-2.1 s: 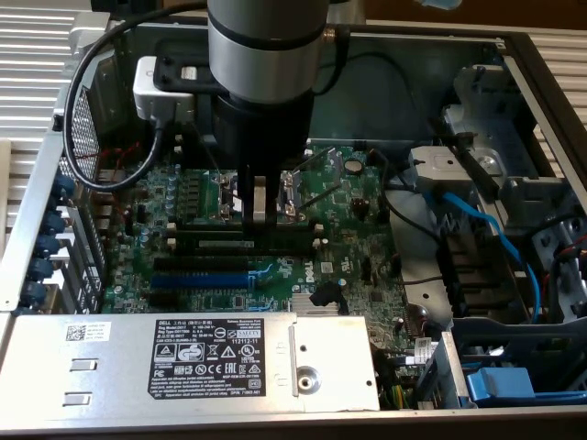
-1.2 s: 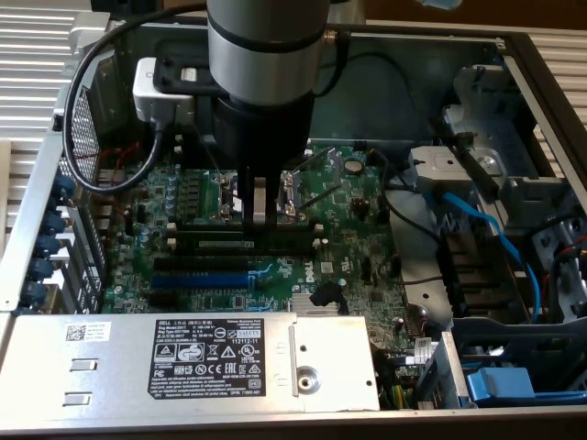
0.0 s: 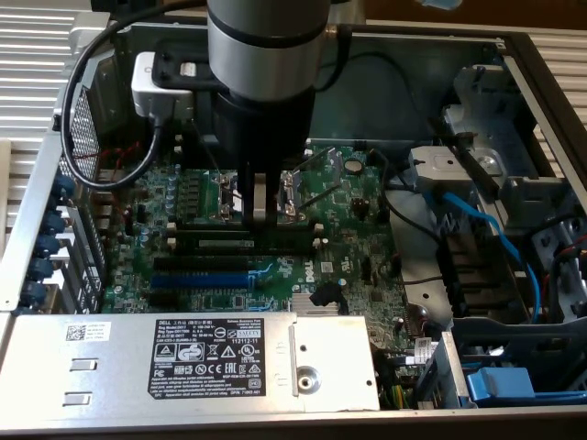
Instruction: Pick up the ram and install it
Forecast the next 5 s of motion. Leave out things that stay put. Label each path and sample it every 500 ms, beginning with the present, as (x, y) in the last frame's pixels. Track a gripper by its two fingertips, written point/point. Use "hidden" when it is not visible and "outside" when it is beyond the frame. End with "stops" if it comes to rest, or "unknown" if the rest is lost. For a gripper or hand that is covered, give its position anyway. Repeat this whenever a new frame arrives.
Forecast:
gripper: (256, 226)/(256, 226) (255, 224)/(255, 224) (254, 223)/(254, 223) (252, 221)/(252, 221) (249, 220)/(249, 221) (244, 220)/(244, 220) (238, 220)/(238, 220) (235, 220)/(235, 220) stops

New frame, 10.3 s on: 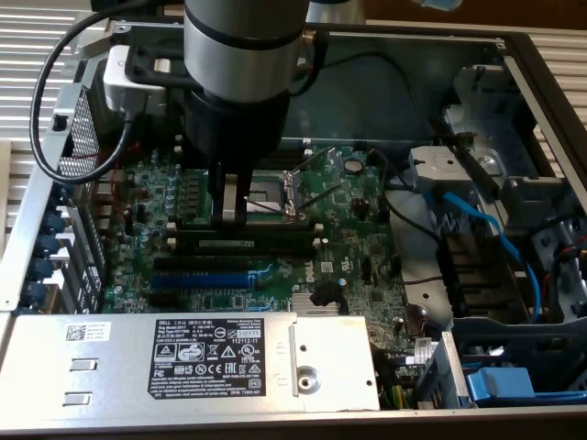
gripper: (225, 226)/(225, 226) (225, 227)/(225, 227) (225, 228)/(225, 228) (225, 228)/(225, 229) (225, 229)/(225, 229) (225, 229)/(225, 230) (225, 230)/(225, 231) (225, 231)/(225, 231) (226, 229)/(226, 230) (225, 220)/(225, 220) (225, 210)/(225, 210)

